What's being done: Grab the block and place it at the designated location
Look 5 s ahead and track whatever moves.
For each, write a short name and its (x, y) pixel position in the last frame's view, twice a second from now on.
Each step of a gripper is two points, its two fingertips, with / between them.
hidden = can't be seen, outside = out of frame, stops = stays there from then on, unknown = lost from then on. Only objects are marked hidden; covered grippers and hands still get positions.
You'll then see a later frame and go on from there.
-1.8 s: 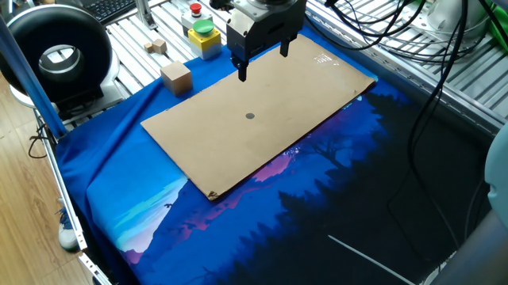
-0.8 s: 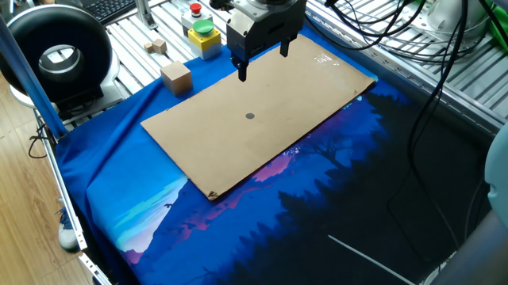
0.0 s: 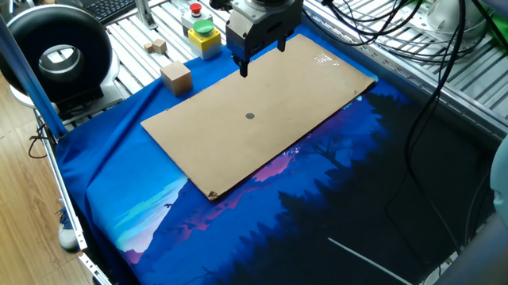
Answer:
gripper: (263, 64)/(265, 62) (262, 63)/(265, 61) (259, 66)/(262, 64) (256, 70)/(258, 69) (263, 75)/(266, 73) (248, 78)/(251, 77) (247, 77)/(249, 76) (228, 58)/(231, 57) (211, 58)/(214, 57) (196, 64)/(205, 60) (202, 65)/(205, 64)

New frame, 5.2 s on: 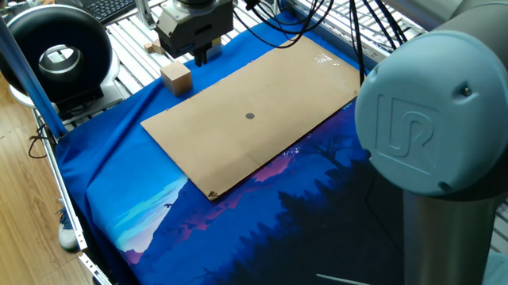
gripper: (201, 65)/(204, 64) (193, 63)/(195, 62) (188, 56)/(190, 55) (172, 45)/(175, 43) (170, 41)/(172, 40) (155, 45)/(175, 32) (153, 46)/(173, 33) (150, 44)/(171, 32) (151, 47)/(171, 34) (156, 50)/(176, 37) (155, 48)/(175, 35)

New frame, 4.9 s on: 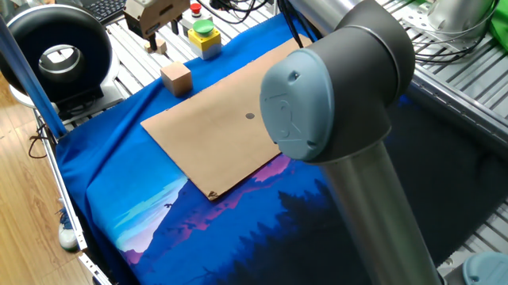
gripper: (156, 48)/(175, 35) (155, 48)/(175, 34) (156, 50)/(175, 36) (153, 53)/(172, 40) (155, 59)/(174, 46) (159, 62)/(177, 48) (160, 66)/(178, 53) (157, 70)/(182, 53) (157, 72)/(181, 55) (157, 76)/(181, 60) (162, 78)/(180, 65)

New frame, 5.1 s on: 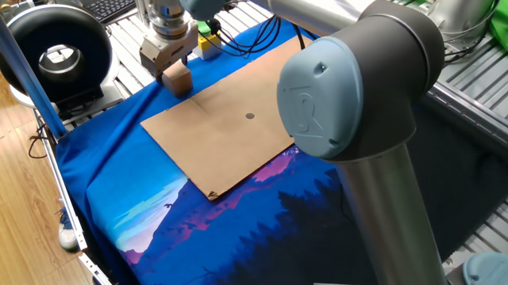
large wooden cube: (177, 79) (178, 80) (179, 80) (178, 80) (178, 77) (180, 73) stops
gripper: (162, 80)/(180, 67) (163, 82)/(181, 70) (174, 76)/(176, 75) (173, 76)/(175, 74) (173, 74)/(175, 72) (175, 70)/(177, 69) (178, 64)/(180, 63) (183, 61)/(185, 59) (183, 61)/(185, 59) (178, 65)/(184, 61) (171, 67)/(184, 59)

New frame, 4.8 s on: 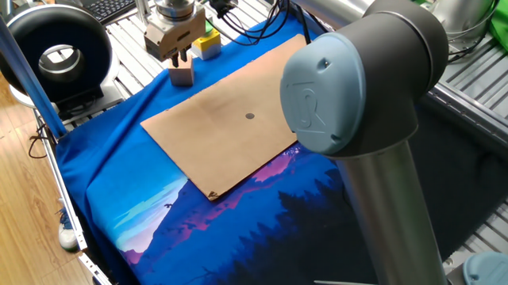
gripper: (173, 67)/(185, 59) (171, 66)/(183, 58) (166, 68)/(185, 55) (166, 67)/(184, 55) (170, 68)/(186, 54) (175, 68)/(188, 52) (179, 66)/(188, 48) (178, 66)/(186, 48) (175, 66)/(182, 48) (171, 65)/(177, 46) (169, 64)/(175, 46)

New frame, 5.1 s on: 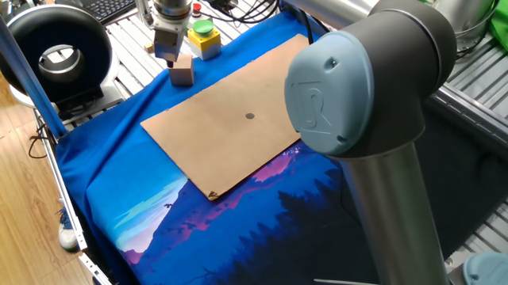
gripper: (169, 64)/(175, 46) (168, 64)/(175, 46) (168, 66)/(176, 41) (162, 62)/(171, 36) (161, 62)/(171, 31) (164, 59)/(171, 32) (164, 57)/(170, 25) (162, 60)/(169, 29) (168, 65)/(174, 36) (172, 69)/(177, 40) (172, 72)/(176, 43)

